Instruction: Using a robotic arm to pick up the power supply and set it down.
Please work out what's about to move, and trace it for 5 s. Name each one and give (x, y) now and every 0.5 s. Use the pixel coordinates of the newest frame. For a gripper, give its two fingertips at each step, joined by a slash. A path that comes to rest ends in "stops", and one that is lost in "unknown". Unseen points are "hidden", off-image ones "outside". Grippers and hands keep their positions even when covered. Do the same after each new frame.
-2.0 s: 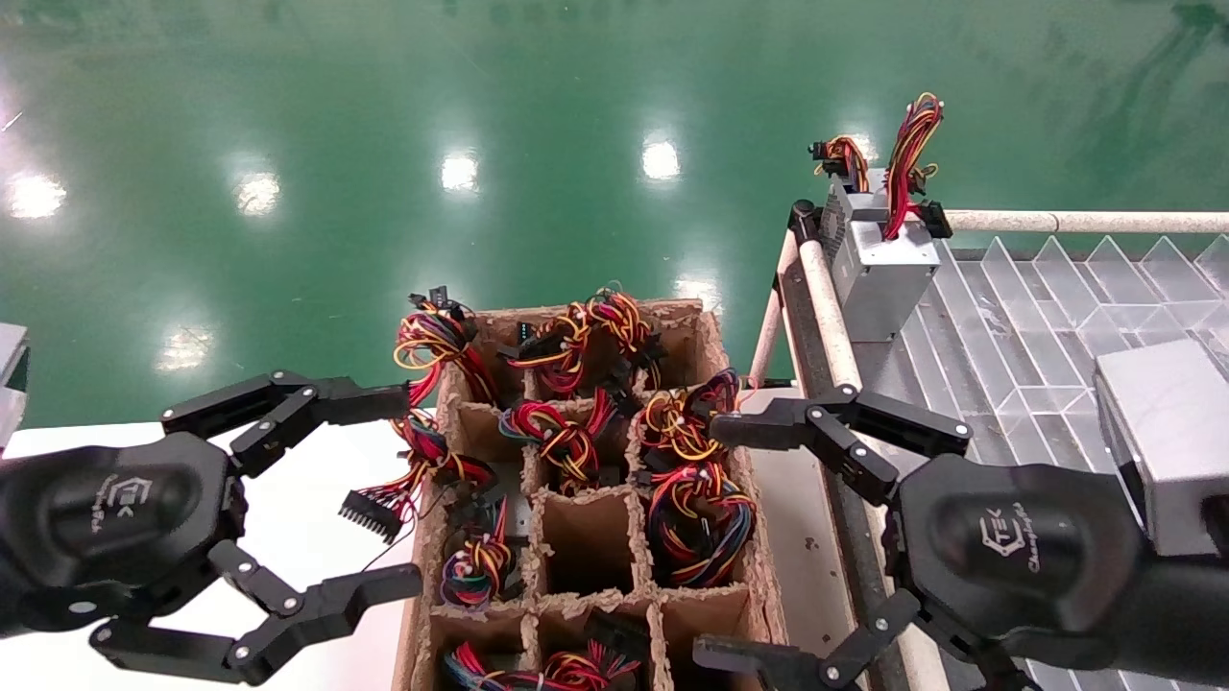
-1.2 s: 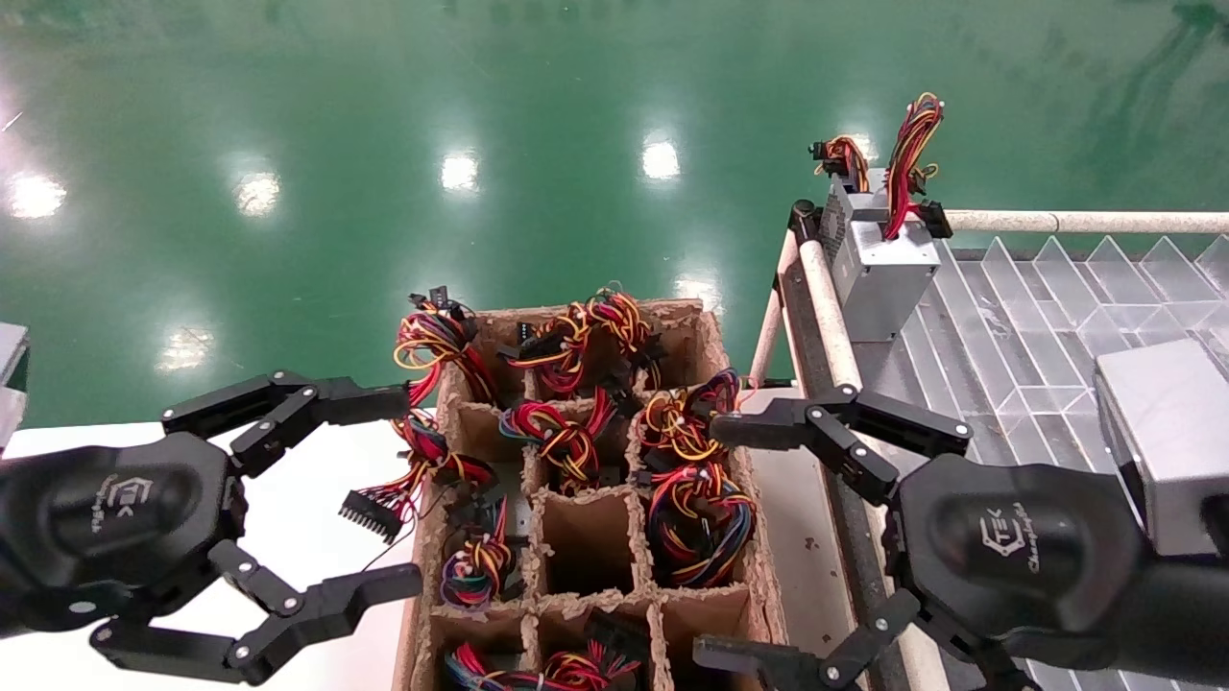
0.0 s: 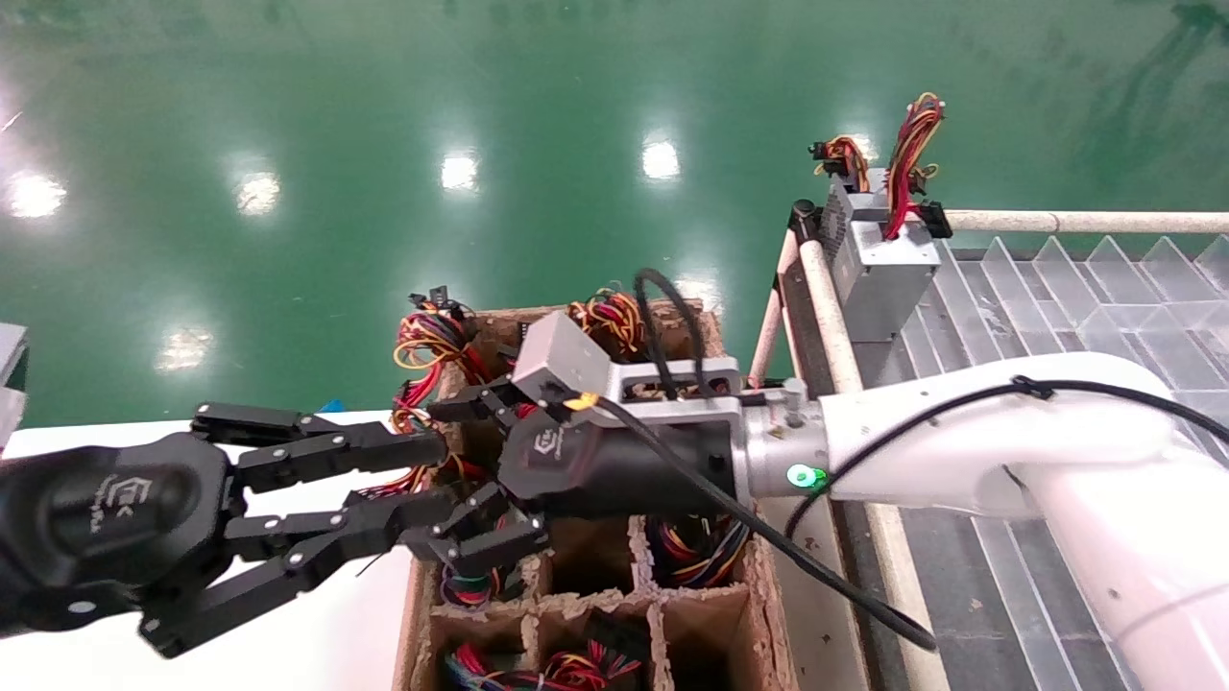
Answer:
grey power supply with coloured cables: (472, 488) (472, 488) (472, 488) (474, 473) (478, 437) (472, 334) (570, 229) (743, 153) (892, 109) (1026, 85) (1041, 138)
robot's left gripper: (442, 502)/(436, 434) (445, 474)/(443, 457) stops
robot's right gripper: (402, 525)/(442, 426) (396, 489)/(435, 405) (405, 476)/(432, 419) (419, 460)/(430, 436) (416, 381)/(425, 364) (410, 125)/(420, 105) outside outside outside outside outside

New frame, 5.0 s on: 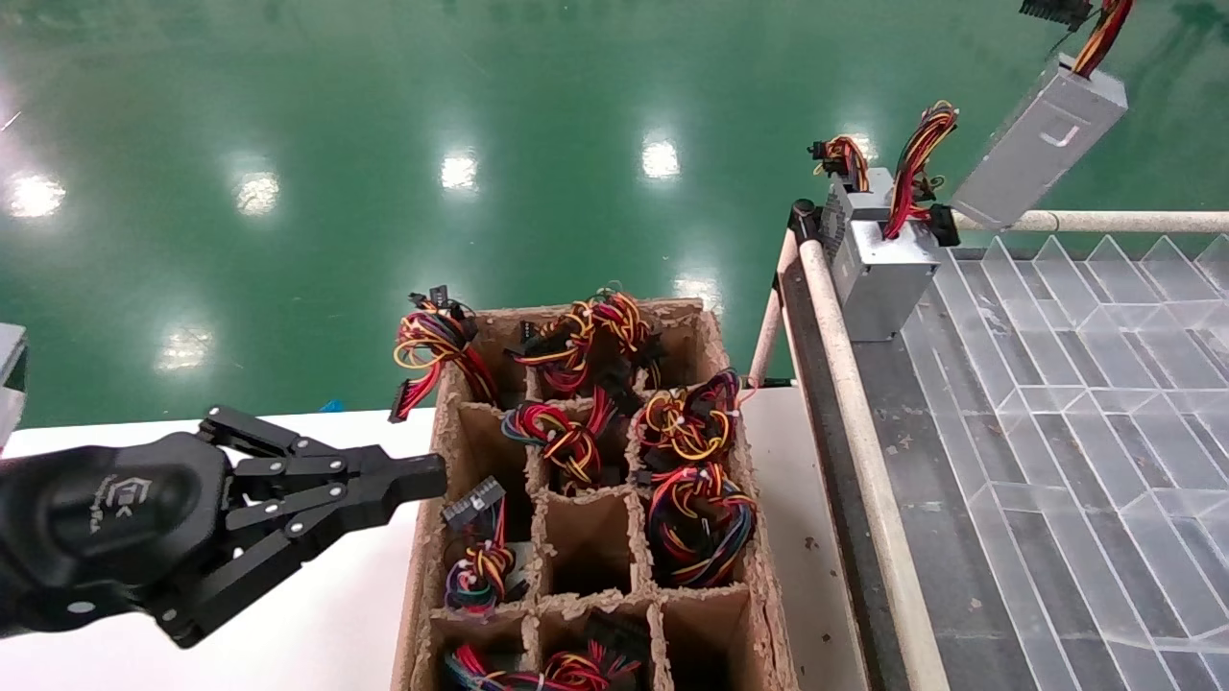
grey power supply with coloured cables: (1041, 138) (1027, 127) (1047, 123) (1062, 125) (1062, 161) (996, 194) (981, 205) (993, 199) (981, 195) (965, 196) (958, 213)
robot's right gripper: outside outside outside outside outside (1040, 46)/(1040, 30) (1029, 70)/(1029, 55) (1047, 66)/(1045, 52) (1015, 52)/(1013, 38) (1007, 80)/(1004, 66) (1006, 93)/(1003, 80)

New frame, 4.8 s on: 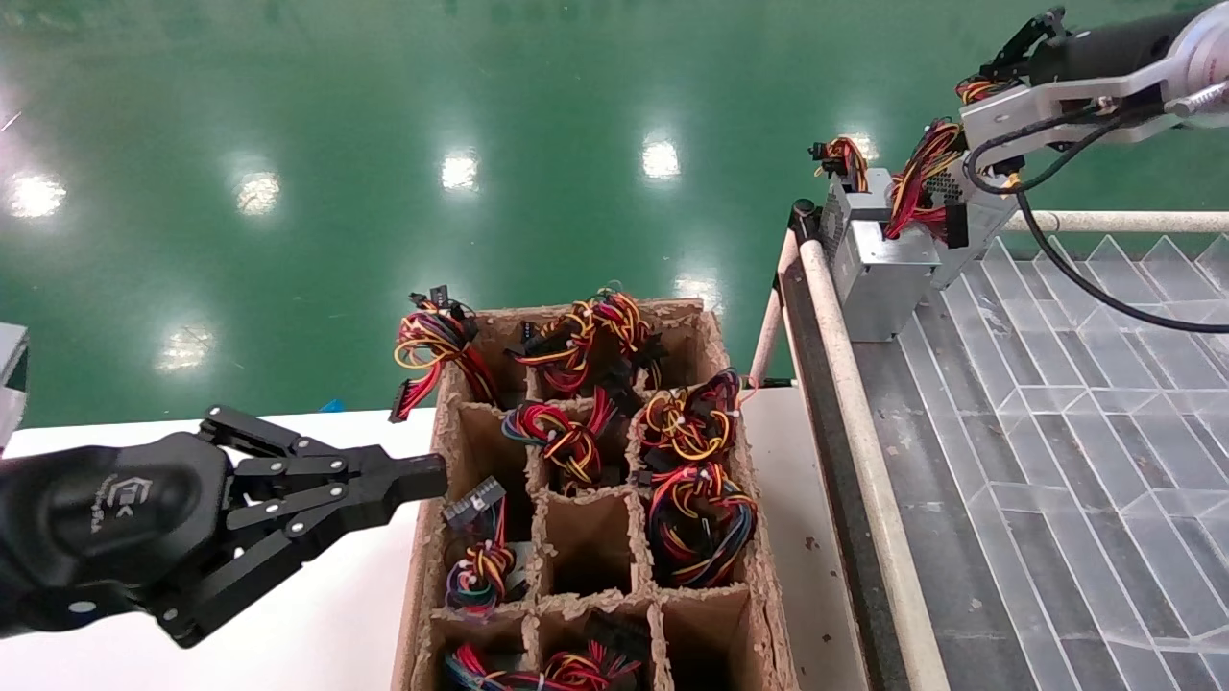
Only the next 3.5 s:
grey power supply with coloured cables: (964, 211) (950, 216) (936, 220) stops
robot's right gripper: (1010, 90)/(1007, 76) (978, 102)/(975, 90) (951, 105)/(949, 90) (934, 98)/(930, 66) (903, 52)/outside (842, 84)/outside (769, 172)/(802, 74) (730, 272)/(772, 174)

